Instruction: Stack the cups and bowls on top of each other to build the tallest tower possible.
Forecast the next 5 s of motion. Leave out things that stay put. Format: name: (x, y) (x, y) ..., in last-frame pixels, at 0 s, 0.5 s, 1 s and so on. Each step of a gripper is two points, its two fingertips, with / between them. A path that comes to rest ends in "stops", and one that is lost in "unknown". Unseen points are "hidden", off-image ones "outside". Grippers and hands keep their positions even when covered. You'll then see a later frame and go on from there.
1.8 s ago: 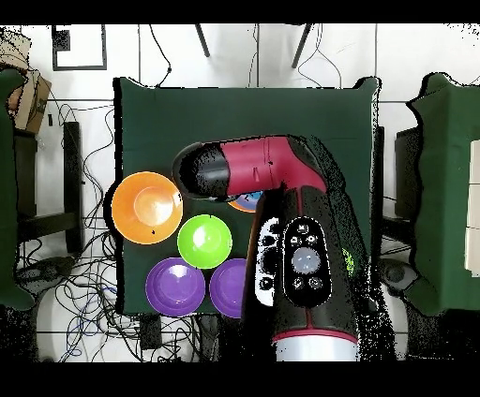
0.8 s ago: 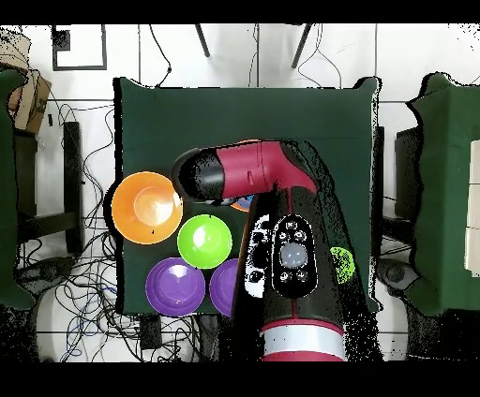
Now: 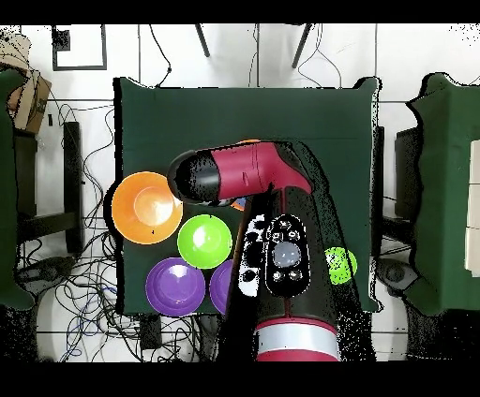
gripper: (243, 171)/(243, 171) (246, 170)/(246, 170) (250, 170)/(250, 170) (247, 172)/(247, 172) (241, 175)/(241, 175) (246, 178)/(246, 178) (248, 181)/(248, 181) (247, 181)/(247, 181) (243, 182)/(243, 182) (243, 182)/(243, 182) (236, 179)/(251, 181)

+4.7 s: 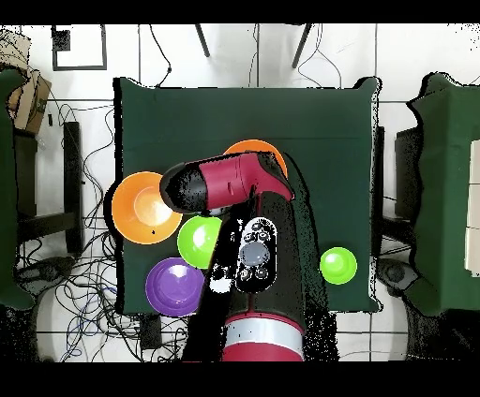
gripper: (237, 181)/(249, 182) (237, 178)/(252, 181) (239, 177)/(254, 180) (240, 174)/(256, 177) (249, 174)/(265, 177) (256, 182)/(272, 186) (262, 193)/(277, 198) (273, 198)/(289, 203) (279, 203)/(294, 209) (290, 209)/(305, 215) (302, 216)/(317, 222)

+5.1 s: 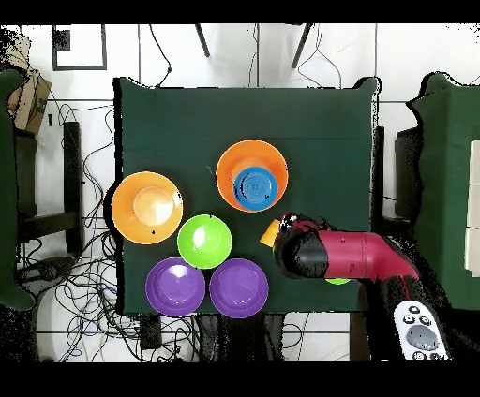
gripper: (302, 217)/(317, 222) (291, 222)/(306, 226) (315, 235)/(330, 240) (344, 240)/(358, 247) (339, 244)/(353, 250) (328, 249)/(343, 254) (321, 253)/(336, 257) (317, 255)/(332, 259) (318, 252)/(332, 256) (318, 248)/(333, 252) (316, 246)/(330, 249)

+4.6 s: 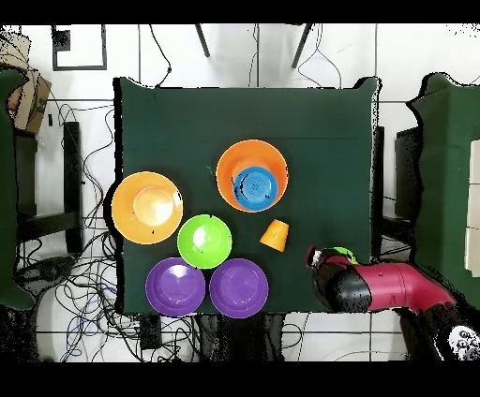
gripper: (318, 248)/(333, 251) (314, 245)/(328, 248) (317, 248)/(317, 248) (318, 247)/(318, 248) (312, 245)/(326, 248) (311, 246)/(325, 248) (309, 246)/(322, 248) (323, 247)/(336, 250) (329, 246)/(342, 249) (320, 247)/(333, 249) (315, 250)/(329, 252)

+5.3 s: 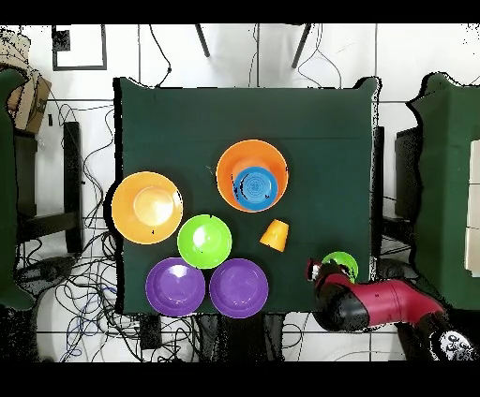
small green cup: (340, 270) (340, 270) (326, 275) (321, 283) (324, 284) (333, 285) (336, 287) (339, 286) (342, 286) stops
gripper: (316, 257)/(330, 259) (316, 268)/(330, 269) (301, 277)/(313, 278) (306, 278)/(306, 278) (316, 275)/(316, 275) (322, 270)/(335, 272) (324, 268)/(338, 271) (321, 265)/(335, 268) (308, 267)/(321, 268) (317, 273)/(331, 275) (332, 273)/(346, 276)

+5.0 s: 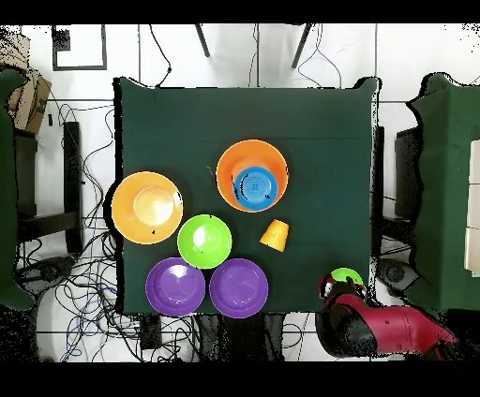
gripper: (332, 273)/(346, 276) (328, 276)/(343, 279) (322, 283)/(337, 285) (315, 287)/(328, 290) (313, 290)/(326, 293) (316, 290)/(330, 293) (319, 287)/(332, 290) (320, 281)/(332, 285) (315, 276)/(327, 280) (313, 274)/(326, 277) (321, 274)/(321, 275)

